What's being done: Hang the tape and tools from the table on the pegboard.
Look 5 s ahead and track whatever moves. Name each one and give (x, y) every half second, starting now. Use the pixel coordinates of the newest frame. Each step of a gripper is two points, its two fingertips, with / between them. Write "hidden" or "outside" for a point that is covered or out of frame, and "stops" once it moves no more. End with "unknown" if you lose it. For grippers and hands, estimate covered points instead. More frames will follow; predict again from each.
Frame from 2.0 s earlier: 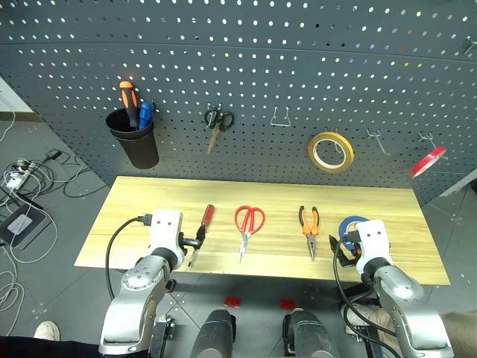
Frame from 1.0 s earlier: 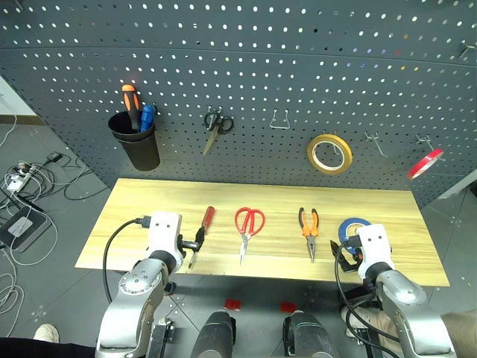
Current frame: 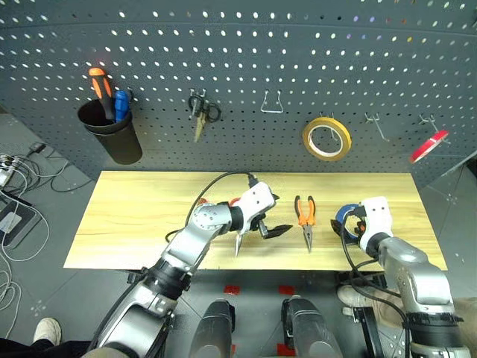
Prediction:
blue tape roll: (353, 222) (356, 214) (361, 209) (364, 206) (405, 183) (411, 150) (371, 150) (362, 145) (362, 146) (370, 139) (381, 126)
orange-handled pliers: (306, 220) (306, 213) (307, 208) (307, 204) (306, 213) (302, 225) (301, 225) (301, 225) (302, 225) (304, 220) (306, 210)
red-handled scissors: (242, 223) (240, 216) (239, 211) (238, 208) (241, 217) (241, 230) (241, 231) (241, 231) (241, 230) (241, 225) (241, 215)
red-handled screwdriver: (195, 227) (191, 220) (189, 215) (188, 212) (192, 221) (193, 234) (193, 235) (193, 235) (194, 235) (194, 229) (191, 219)
left gripper: (278, 197)/(293, 226) (294, 196)/(304, 226) (302, 197)/(310, 228) (310, 192)/(318, 224) (307, 176)/(322, 210) (315, 155)/(335, 187) (316, 151)/(337, 183) (310, 157)/(331, 186) (291, 184)/(311, 212) (265, 205)/(285, 232) (247, 210)/(269, 234)
right gripper: (331, 219)/(370, 216) (337, 215)/(368, 213) (344, 212)/(368, 212) (354, 212)/(364, 212) (374, 186)/(385, 186) (373, 154)/(387, 152) (341, 157)/(353, 154) (337, 162)/(371, 163) (324, 192)/(366, 195) (308, 216)/(348, 216) (298, 211)/(338, 212)

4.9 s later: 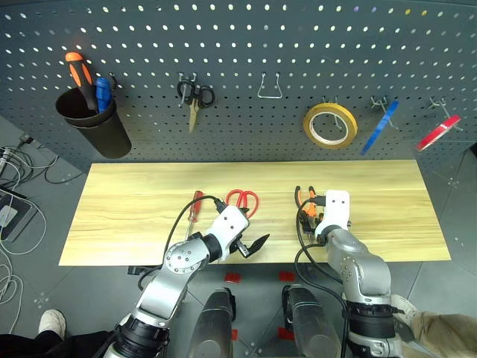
blue tape roll: (380, 128) (384, 121) (391, 118) (395, 118) (389, 132) (381, 143) (377, 151) (375, 152) (379, 154) stops
orange-handled pliers: (306, 211) (307, 206) (307, 204) (306, 205) (291, 172) (294, 120) (302, 71) (294, 60) (294, 64) (295, 65) (295, 86)
red-handled scissors: (241, 216) (240, 211) (239, 209) (240, 209) (244, 216) (246, 222) (247, 226) stops
red-handled screwdriver: (192, 220) (189, 215) (189, 213) (190, 213) (194, 219) (198, 224) (201, 228) stops
left gripper: (247, 210)/(270, 234) (243, 212)/(267, 235) (240, 207)/(265, 230) (242, 203)/(266, 228) (242, 181)/(268, 205) (237, 157)/(268, 178) (230, 138)/(265, 154) (224, 133)/(260, 145) stops
right gripper: (300, 212)/(339, 213) (294, 206)/(334, 207) (300, 206)/(319, 207) (303, 209)/(314, 208) (285, 180)/(298, 176) (284, 130)/(306, 127) (287, 82)/(314, 80) (278, 70)/(307, 68) (280, 74)/(306, 72) (281, 75)/(306, 72) (279, 72)/(314, 70)

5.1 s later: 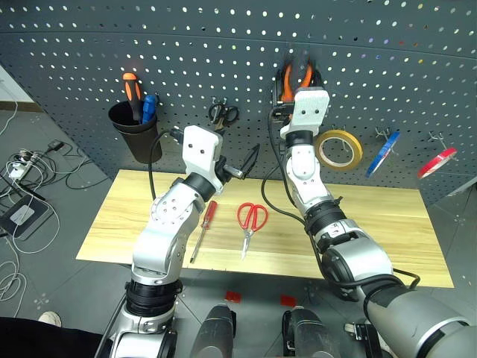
blue tape roll: (382, 154) (383, 154) (383, 154) (383, 154) (388, 146) (393, 135) (398, 125) (402, 122) (402, 122) (401, 124) (386, 140)
orange-handled pliers: (295, 93) (294, 109) (294, 109) (294, 110) (293, 99) (293, 85) (293, 71) (294, 66) (294, 66) (293, 68) (291, 93)
red-handled scissors: (250, 227) (250, 227) (250, 227) (252, 227) (250, 222) (248, 215) (245, 209) (247, 205) (243, 196) (240, 185) (227, 166)
red-handled screwdriver: (204, 228) (204, 228) (204, 228) (206, 228) (203, 224) (199, 218) (195, 212) (195, 210) (195, 210) (195, 211) hidden
left gripper: (224, 130)/(259, 144) (222, 127)/(258, 141) (221, 127)/(257, 140) (214, 157)/(253, 165) (216, 180)/(255, 189) (220, 196)/(256, 207) (223, 213)/(257, 225) (236, 217)/(243, 219) (232, 206)/(239, 208) (230, 194)/(236, 196) (217, 180)/(223, 182)
right gripper: (278, 71)/(316, 70) (276, 67)/(318, 66) (278, 74)/(319, 76) (281, 121)/(320, 113) (275, 164)/(308, 148) (267, 197)/(294, 175) (259, 230)/(280, 201) (258, 227)/(279, 200) (257, 220)/(279, 192) (258, 212)/(281, 184) (265, 198)/(291, 171)

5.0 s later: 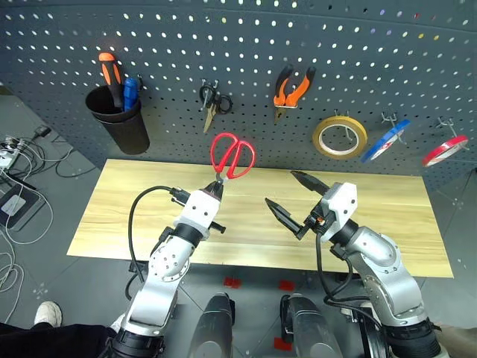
blue tape roll: (386, 140) (374, 154) (380, 157) (379, 158) (379, 158) (379, 158) (378, 158) (387, 140) (395, 127) (395, 126) (394, 131)
orange-handled pliers: (291, 93) (287, 110) (292, 115) (291, 116) (291, 116) (291, 116) (291, 116) (292, 92) (290, 74) (290, 73) (292, 78)
red-handled scissors: (227, 166) (222, 151) (217, 147) (218, 145) (220, 150) (227, 134) (224, 133) (217, 117) (208, 101) (206, 99) (208, 104)
red-handled screwdriver: hidden (202, 230) (206, 231) (206, 232) (206, 232) (206, 232) (206, 232) (201, 222) (195, 214) (194, 211) (186, 191)
left gripper: (217, 180)/(223, 182) (212, 166)/(218, 169) (207, 163)/(213, 164) (209, 160)/(215, 162) (210, 165)/(216, 166) (196, 163)/(224, 175) (186, 190)/(217, 201) (174, 195)/(210, 203) (182, 198)/(209, 202) (191, 201)/(200, 203) (185, 180)/(194, 183)
right gripper: (265, 198)/(291, 171) (271, 185)/(298, 159) (271, 183)/(298, 155) (272, 183)/(299, 155) (274, 181)/(302, 157) (277, 183)/(305, 158) (275, 193)/(300, 168) (261, 217)/(280, 189) (257, 216)/(276, 188) (256, 213)/(276, 185) (258, 199)/(280, 174)

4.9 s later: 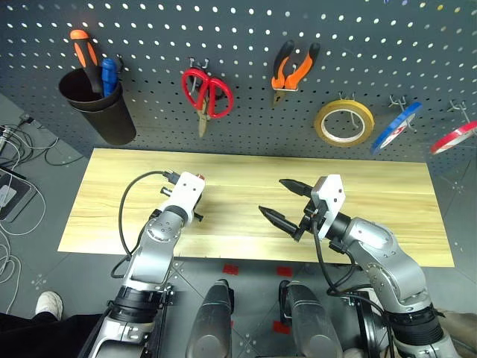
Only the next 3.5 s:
blue tape roll: (396, 128) (386, 145) (385, 152) (381, 154) stops
orange-handled pliers: (291, 73) (292, 97) (297, 106) (296, 107) (295, 108) (294, 108) (293, 109) (291, 112)
red-handled scissors: (206, 100) (215, 119) (227, 124) (227, 126) (226, 126) (225, 126) stops
red-handled screwdriver: (189, 203) (174, 144) (147, 66) hidden hidden (148, 115) stops
left gripper: (188, 192)/(197, 194) (171, 134)/(182, 137) (137, 44)/(150, 46) (125, 15)/(143, 17) (104, 22)/(142, 28) (84, 28)/(142, 39) (129, 76)/(182, 92) (185, 153)/(224, 168)
right gripper: (259, 207)/(279, 181) (258, 171)/(284, 148) (256, 148)/(284, 127) (255, 144)/(283, 126) (256, 143)/(285, 125) (258, 142)/(288, 125) (281, 151)/(314, 137) (310, 164)/(347, 154)

